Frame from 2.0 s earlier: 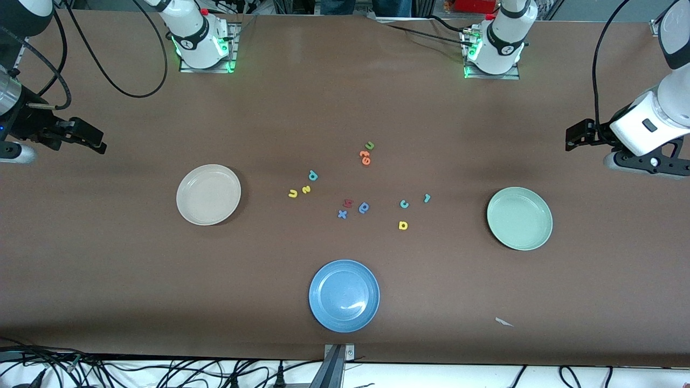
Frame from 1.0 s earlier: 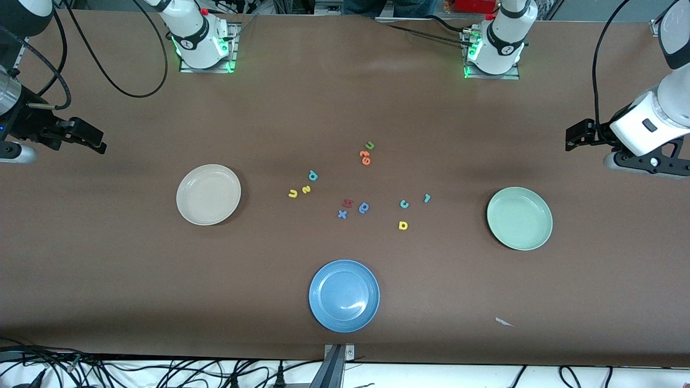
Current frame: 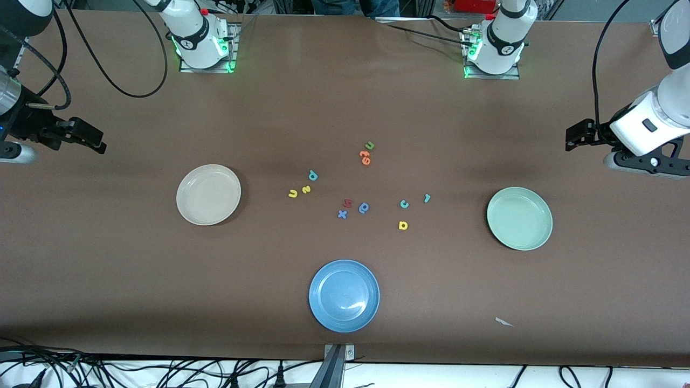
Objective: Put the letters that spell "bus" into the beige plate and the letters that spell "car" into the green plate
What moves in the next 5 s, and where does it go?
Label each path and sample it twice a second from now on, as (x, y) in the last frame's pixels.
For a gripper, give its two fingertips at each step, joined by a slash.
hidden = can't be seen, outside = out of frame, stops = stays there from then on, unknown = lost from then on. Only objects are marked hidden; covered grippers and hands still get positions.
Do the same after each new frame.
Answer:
robot's left gripper: (568, 147)/(610, 153) (568, 147)/(610, 153) (568, 147)/(610, 153) (568, 147)/(610, 153) (568, 147)/(610, 153) (568, 147)/(610, 153) (568, 147)/(610, 153) (568, 147)/(610, 153) (567, 147)/(609, 153) (519, 166)/(556, 174) (449, 194)/(481, 200)
robot's right gripper: (62, 147)/(103, 150) (62, 147)/(103, 150) (62, 147)/(103, 150) (62, 147)/(103, 150) (62, 146)/(103, 150) (62, 146)/(103, 149) (63, 145)/(104, 148) (63, 144)/(104, 148) (95, 146)/(135, 147) (172, 174)/(208, 178) (234, 186)/(262, 198)

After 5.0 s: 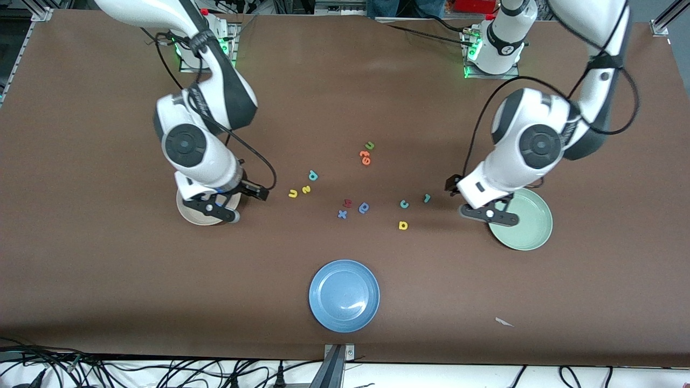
yellow letter u: (293, 194) (293, 194) hidden hidden (288, 195) (273, 197) hidden hidden hidden hidden (206, 190)
robot's left gripper: (452, 193)/(484, 200) (422, 198)/(451, 203) (413, 197)/(438, 201) (415, 196)/(435, 199) (420, 196)/(432, 198) (423, 197)/(429, 198) (425, 197)/(430, 197) (461, 209)/(467, 210) (519, 217)/(525, 219) (508, 215)/(532, 225) (433, 205)/(463, 208)
robot's right gripper: (231, 186)/(259, 197) (270, 187)/(286, 200) (284, 188)/(295, 199) (289, 188)/(299, 199) (292, 192)/(298, 198) (261, 191)/(268, 197) (207, 188)/(216, 192) (198, 185)/(214, 192) (226, 181)/(252, 193) (279, 187)/(298, 203) (299, 191)/(310, 202)

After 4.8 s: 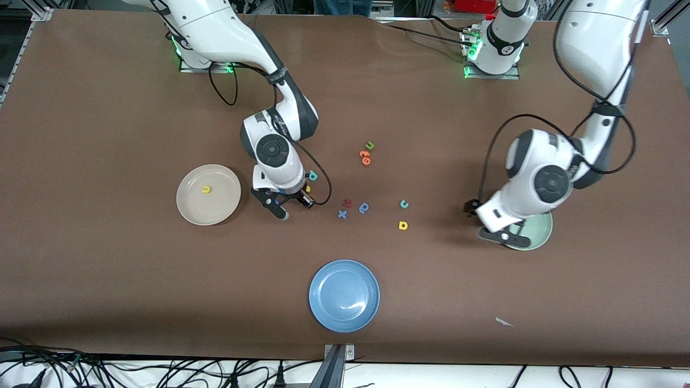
yellow letter s: (306, 190) hidden hidden hidden hidden hidden hidden hidden hidden hidden (224, 192)
robot's left gripper: (468, 213)/(498, 219) (410, 200)/(440, 200) (392, 201)/(419, 198) (388, 204)/(410, 200) (390, 203)/(408, 200) (393, 203)/(406, 201) (396, 203)/(404, 201) (397, 203)/(404, 202) (400, 202)/(407, 201) (438, 209)/(445, 209) (512, 223)/(519, 225)
robot's right gripper: (295, 194)/(307, 204) (297, 189)/(308, 200) (298, 187)/(308, 198) (302, 186)/(311, 195) (299, 189)/(304, 193) (229, 191)/(235, 194) (209, 189)/(215, 192) (213, 187)/(226, 193) (239, 174)/(263, 188) (289, 169)/(305, 180) (302, 172)/(316, 182)

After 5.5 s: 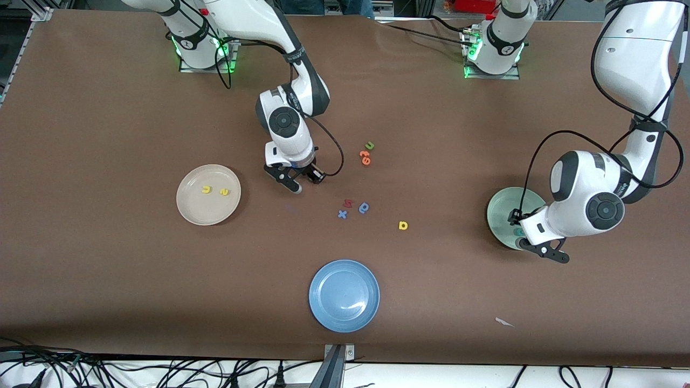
robot's left gripper: (512, 221)/(532, 228) (468, 223)/(498, 226) (412, 216)/(441, 215) (398, 226)/(425, 223) (390, 226)/(415, 223) (394, 227)/(409, 225) (397, 227)/(407, 226) (401, 229)/(410, 228) (460, 236)/(469, 237) (513, 232)/(522, 235) (517, 223)/(541, 232)
robot's right gripper: (305, 173)/(315, 181) (309, 175)/(315, 179) (302, 178)/(308, 182) (240, 184)/(247, 187) (189, 194)/(197, 196) (199, 208)/(209, 211) (183, 202)/(211, 209) (146, 184)/(182, 189) (115, 166)/(153, 168) (82, 134)/(120, 139) (68, 132)/(106, 136)

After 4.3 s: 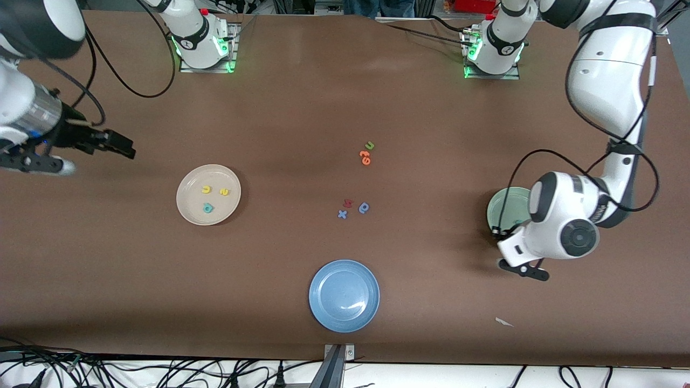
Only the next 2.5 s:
robot's left gripper: (499, 235)/(508, 238) (516, 223)/(532, 230) (522, 225)/(553, 234) (547, 209)/(582, 215) (573, 161)/(616, 167) (574, 157)/(616, 162)
robot's right gripper: (94, 150)/(131, 154) (70, 130)/(109, 134) (69, 134)/(108, 137) stops

